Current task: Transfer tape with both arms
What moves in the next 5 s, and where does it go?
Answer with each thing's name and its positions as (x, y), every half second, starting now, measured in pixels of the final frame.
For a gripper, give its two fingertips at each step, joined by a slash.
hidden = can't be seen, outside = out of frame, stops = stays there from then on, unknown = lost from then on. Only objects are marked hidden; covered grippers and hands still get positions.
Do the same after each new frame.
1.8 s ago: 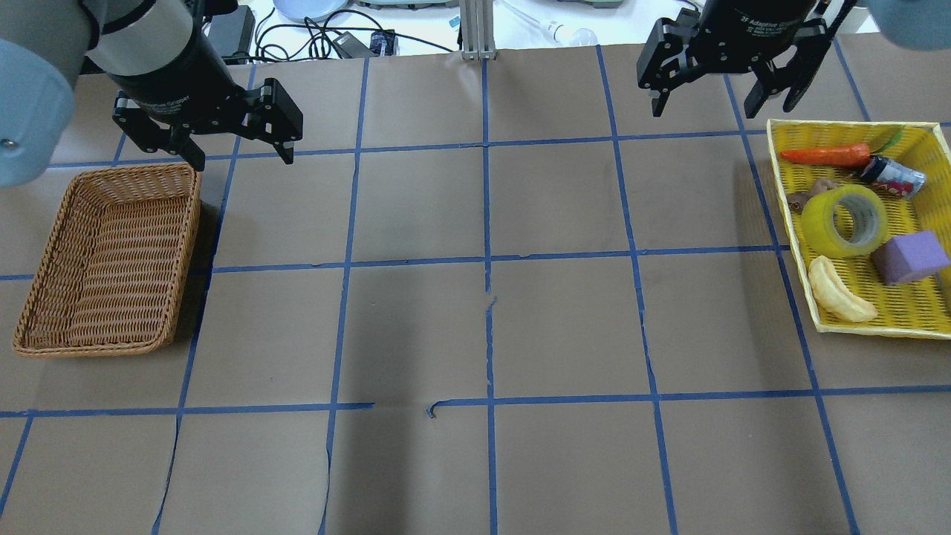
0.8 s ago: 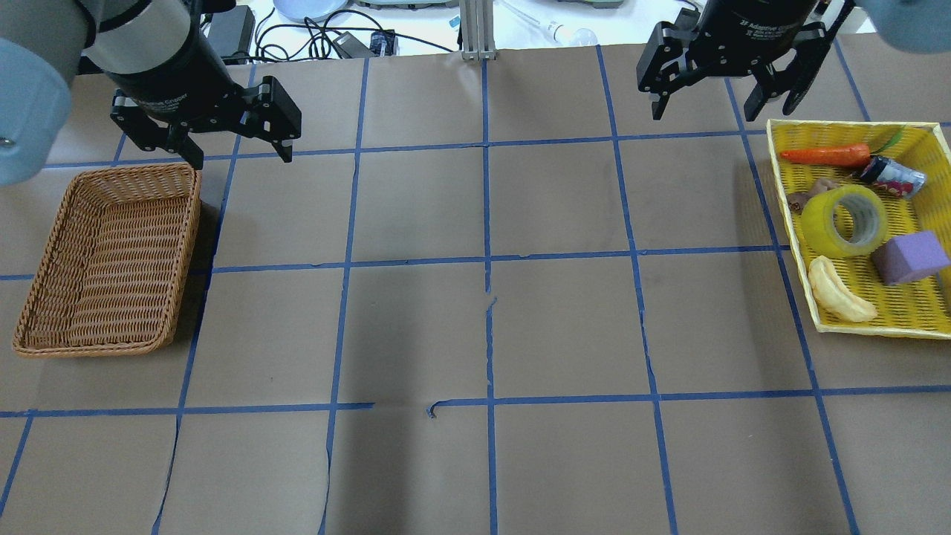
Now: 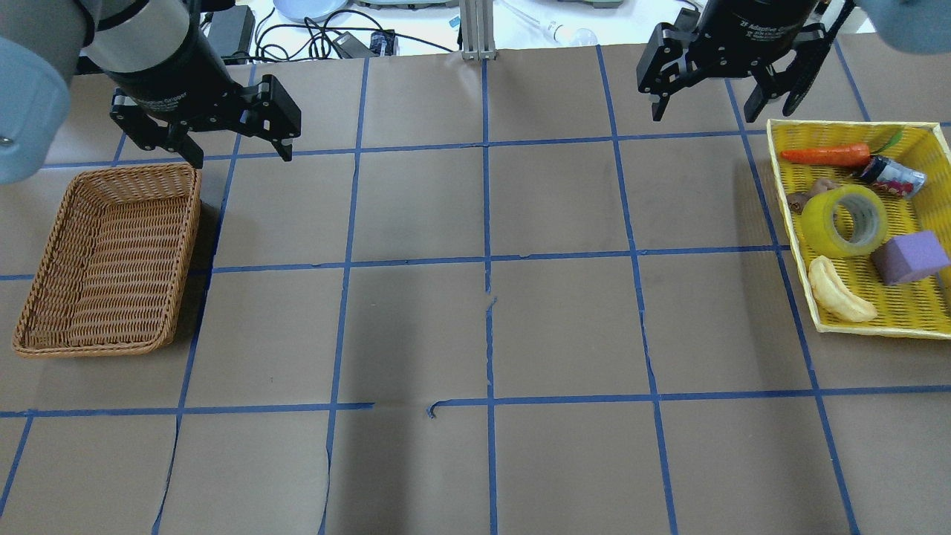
robot's left gripper: (205, 161)/(286, 153) (204, 161)/(285, 153) (204, 161)/(285, 153) (205, 160)/(286, 152) (204, 161)/(285, 153) (203, 159)/(284, 151) (204, 159)/(285, 151) (204, 158)/(284, 151) (203, 160)/(283, 152) (175, 157)/(260, 151) (170, 151)/(256, 145)
robot's right gripper: (659, 114)/(744, 116) (660, 114)/(744, 116) (659, 115)/(744, 117) (660, 115)/(744, 117) (662, 114)/(746, 116) (676, 108)/(759, 107) (762, 91)/(843, 84) (854, 117)/(929, 120) (837, 172)/(896, 174) (816, 216)/(865, 215) (817, 218)/(851, 217)

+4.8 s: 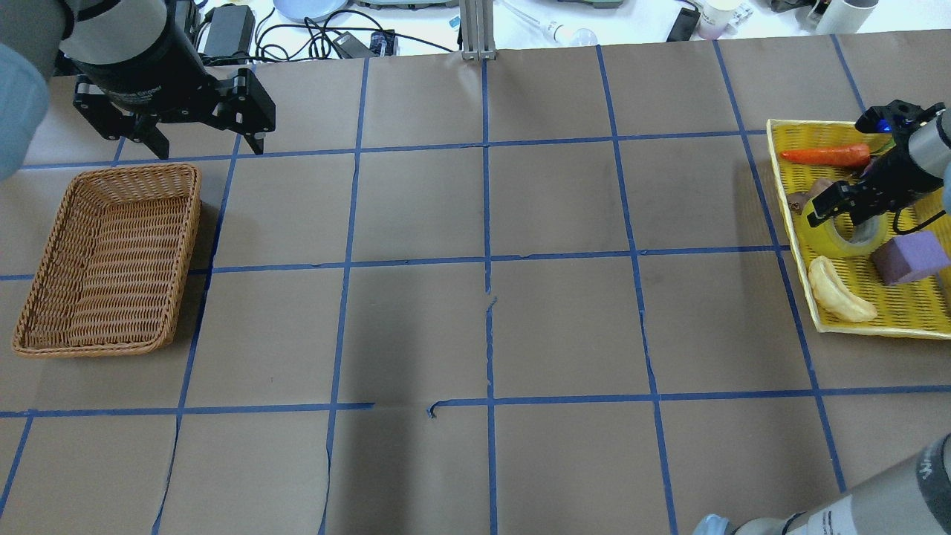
yellow tape roll: (844, 220) (856, 210) (864, 199) (774, 189) (638, 217) (558, 236) (521, 238) (484, 240) stops
robot's left gripper: (170, 152)/(257, 146) (170, 150)/(256, 144) (173, 153)/(259, 147) (187, 162)/(271, 155) (193, 163)/(275, 155) (193, 162)/(276, 155) (195, 163)/(277, 156) (194, 162)/(276, 156) (207, 166)/(286, 160) (298, 166)/(362, 153) (383, 185)/(438, 172)
robot's right gripper: (815, 220)/(854, 218) (828, 216)/(840, 216) (838, 194)/(850, 194) (748, 174)/(762, 174) (595, 207)/(608, 208) (490, 240)/(502, 243) (455, 231)/(467, 235) (446, 221)/(475, 229) (488, 170)/(545, 181) (624, 148)/(699, 153) (648, 147)/(731, 148)

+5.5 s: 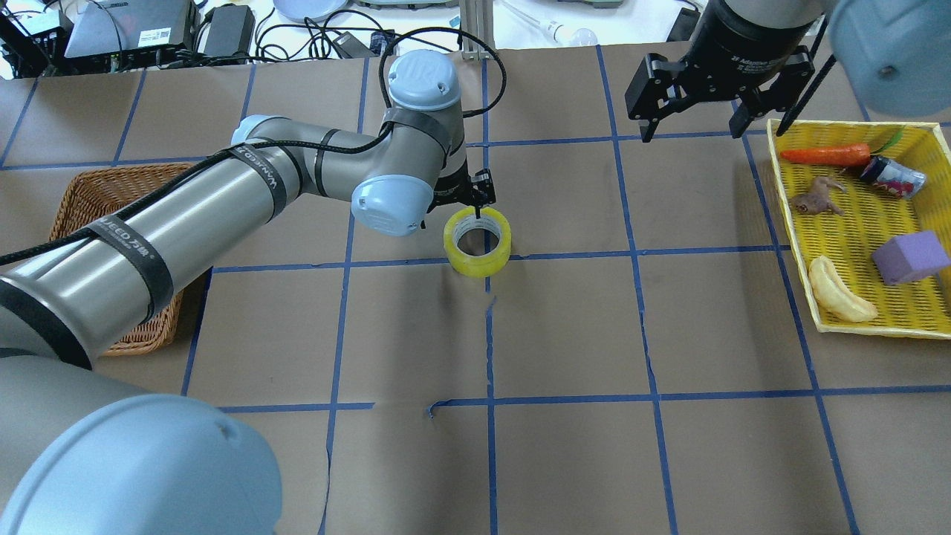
yellow tape roll: (477, 241) (470, 233) (448, 213) (323, 179) (200, 182) (134, 210) (123, 232) (128, 239) stops
robot's left gripper: (424, 221)/(474, 212) (439, 241)/(464, 236) (415, 211)/(427, 209) (297, 168)/(310, 168) (164, 169)/(176, 171) (91, 200)/(102, 203) (92, 221)/(101, 224) (86, 214)/(103, 220) (104, 157)/(153, 165) (197, 139)/(262, 135) (254, 158)/(329, 149)

